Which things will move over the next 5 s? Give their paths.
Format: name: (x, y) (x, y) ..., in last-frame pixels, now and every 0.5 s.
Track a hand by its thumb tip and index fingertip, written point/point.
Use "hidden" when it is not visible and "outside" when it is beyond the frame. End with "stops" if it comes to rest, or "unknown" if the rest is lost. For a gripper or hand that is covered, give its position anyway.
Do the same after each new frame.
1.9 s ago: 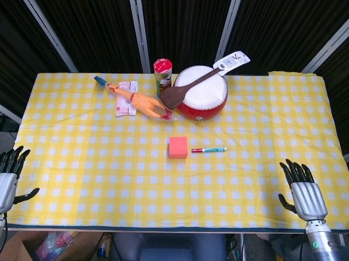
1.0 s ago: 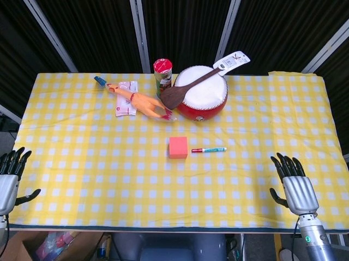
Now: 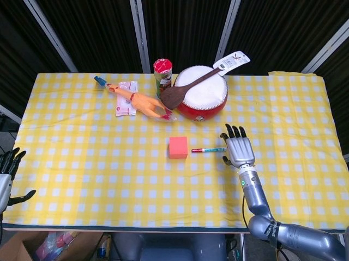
red cube: (178, 147) (178, 147) (178, 147) (178, 147) (178, 147) (178, 147) (178, 147) (178, 147) (175, 147) (168, 147) (168, 147)
marker with red cap: (209, 150) (209, 150) (209, 150) (209, 150) (208, 151) (210, 148) (219, 147) (215, 147) (201, 148) (195, 148) (201, 148)
right robot hand: (224, 157)/(221, 136) (214, 154)/(211, 135) (213, 156)/(210, 138) (211, 156)/(209, 145) (208, 153)/(208, 148) (210, 151)/(210, 145) (219, 149)/(219, 144) (215, 149)/(215, 144) (202, 151)/(202, 146) (196, 150)/(196, 145) (201, 151)/(201, 146)

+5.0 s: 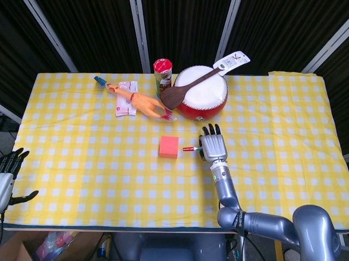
red cube: (168, 147) (162, 147) (158, 147) (158, 147) (151, 146) (145, 144) (145, 145) (148, 146) stops
marker with red cap: (201, 148) (189, 148) (185, 150) (192, 151) (179, 149) (169, 149) (168, 149) (179, 149) (202, 148) (228, 150) (238, 155)
right robot hand: (201, 151)/(201, 146) (190, 151)/(189, 146) (185, 152)/(185, 147) (192, 154)/(192, 148) (179, 152)/(179, 147) (169, 151)/(168, 146) (168, 152)/(167, 146) (179, 151)/(179, 146) (202, 150)/(202, 145) (228, 152)/(228, 147) (240, 156)/(239, 145)

